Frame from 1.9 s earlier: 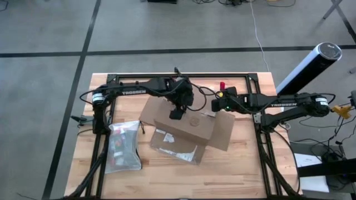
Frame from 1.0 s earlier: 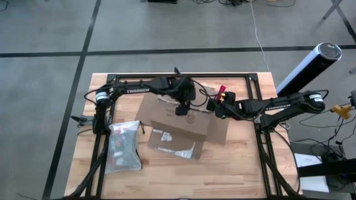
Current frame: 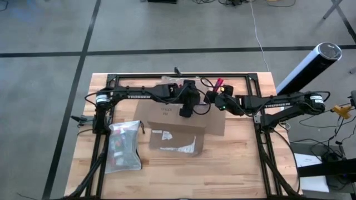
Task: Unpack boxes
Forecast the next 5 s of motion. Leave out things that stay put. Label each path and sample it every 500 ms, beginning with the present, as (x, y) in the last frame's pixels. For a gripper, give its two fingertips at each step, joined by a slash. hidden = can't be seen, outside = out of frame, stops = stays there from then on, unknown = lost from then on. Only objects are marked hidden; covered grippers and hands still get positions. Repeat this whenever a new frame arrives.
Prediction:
robot's left gripper: (196, 94)/(195, 104) (198, 95)/(196, 106) (194, 91)/(193, 101) (194, 95)/(194, 96) (193, 97)/(193, 97) (192, 97)/(192, 97) (193, 97)/(193, 97) (192, 98)/(192, 98) (191, 96)/(191, 96) stops
robot's right gripper: (209, 94)/(209, 94) (207, 92)/(207, 93) (210, 93)/(211, 93) (209, 90)/(209, 90) (207, 89)/(207, 89) (212, 89)/(212, 89) (210, 91)/(210, 91) (206, 91)/(206, 91) (203, 93)/(203, 93) (201, 97)/(201, 98) (203, 92)/(203, 92)

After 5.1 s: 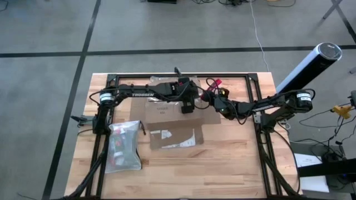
brown cardboard box: (175, 113) (175, 113) (171, 113) (171, 112) (170, 114) (172, 116) (176, 118) (177, 119) (179, 121) (184, 124) (190, 127)
red box cutter: (210, 89) (211, 88) (207, 92) (206, 91) (205, 98) (208, 105) (210, 107) (211, 109) (213, 111) (217, 106) (220, 102)
robot's left gripper: (192, 94)/(192, 94) (192, 95)/(192, 95) (191, 93)/(191, 93) (191, 93)/(191, 93) (190, 94)/(190, 94) (190, 97)/(190, 97) (191, 95)/(191, 95) (190, 95)/(190, 95) (191, 95)/(191, 95) (197, 101)/(197, 102) (194, 113)/(192, 122)
robot's right gripper: (204, 90)/(204, 91) (204, 91)/(204, 91) (199, 96)/(199, 96) (199, 95)/(199, 95) (195, 106)/(195, 106) (198, 114)/(198, 114) (202, 116)/(202, 116) (202, 120)/(202, 120) (205, 120)/(205, 120) (205, 121)/(205, 121) (207, 117)/(207, 117)

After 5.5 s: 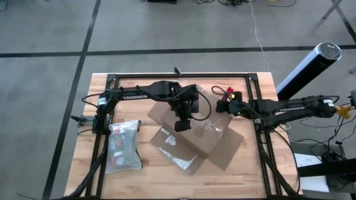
brown cardboard box: (196, 130) (197, 127) (197, 127) (197, 127) (197, 127) (196, 128) (194, 130) (195, 128) (197, 124) stops
red box cutter: (224, 98) (243, 88) (244, 96) (240, 101) stops
robot's left gripper: (191, 118)/(190, 127) (191, 118)/(191, 127) (192, 118)/(192, 127) (193, 118)/(192, 127) (194, 110)/(192, 121) (194, 108)/(191, 117) (186, 121)/(184, 126) (184, 116)/(184, 116) (183, 133)/(183, 133) (178, 138)/(178, 138) (179, 139)/(179, 139)
robot's right gripper: (217, 104)/(218, 104) (230, 89)/(231, 90) (241, 102)/(242, 102) (232, 103)/(238, 103) (222, 111)/(226, 107) (218, 118)/(221, 113) (217, 117)/(220, 113) (216, 115)/(220, 110) (217, 109)/(221, 105) (210, 112)/(212, 107) (207, 116)/(209, 110)

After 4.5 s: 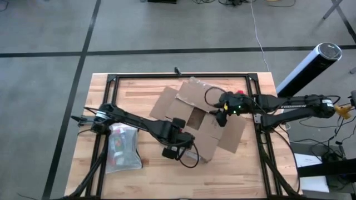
brown cardboard box: (197, 122) (197, 121) (197, 121) (198, 122) (198, 124) (197, 125) (195, 127) stops
robot's left gripper: (178, 138)/(178, 138) (179, 139)/(179, 139) (180, 139)/(180, 139) (179, 141)/(179, 141) (176, 147)/(176, 147) (174, 146)/(174, 147) (172, 122)/(172, 128) (178, 99)/(181, 106) (188, 116)/(191, 124) (183, 123)/(187, 132) (181, 133)/(185, 141)
robot's right gripper: (210, 112)/(212, 107) (207, 116)/(209, 110) (207, 110)/(209, 105) (212, 93)/(212, 93) (220, 83)/(220, 83) (223, 95)/(223, 95) (219, 99)/(219, 99) (217, 98)/(217, 98) stops

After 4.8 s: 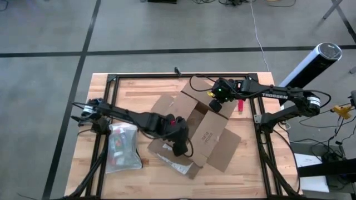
brown cardboard box: (196, 128) (196, 128) (196, 128) (191, 126) (191, 126) (189, 124) (188, 119) (192, 121) (193, 121) (195, 123) (199, 126)
robot's left gripper: (181, 131)/(185, 140) (187, 130)/(192, 139) (187, 116)/(193, 125) (176, 111)/(181, 119) (180, 107)/(180, 107) (169, 89)/(169, 89) (169, 89)/(169, 89) (176, 91)/(176, 91) stops
robot's right gripper: (215, 97)/(215, 97) (215, 98)/(215, 98) (214, 100)/(214, 100) (214, 100)/(214, 100) (214, 100)/(214, 100) (214, 101)/(214, 101) (210, 105)/(210, 104) (206, 118)/(203, 112) (204, 125)/(201, 120) (204, 123)/(202, 118) (210, 127)/(208, 122)

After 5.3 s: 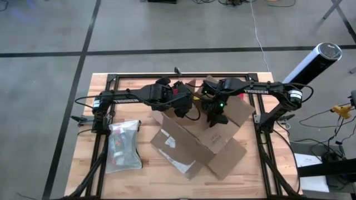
brown cardboard box: (201, 127) (201, 126) (198, 122) (194, 121) (193, 129) (193, 134) (197, 131) (200, 128) (202, 126) (202, 124) (202, 122)
robot's left gripper: (177, 91)/(177, 91) (177, 91)/(177, 91) (176, 89)/(176, 89) (177, 91)/(177, 91) (178, 90)/(178, 90) (175, 90)/(175, 90) (162, 92)/(162, 92) (185, 93)/(185, 93) (198, 111)/(198, 111) (199, 112)/(199, 112) (191, 104)/(191, 104)
robot's right gripper: (210, 127)/(208, 123) (212, 131)/(209, 125) (209, 126)/(206, 119) (202, 116)/(199, 109) (203, 125)/(200, 119) (206, 128)/(203, 122) (207, 123)/(206, 118) (199, 116)/(199, 111) (200, 104)/(201, 100) (198, 100)/(198, 100) (195, 101)/(195, 101)

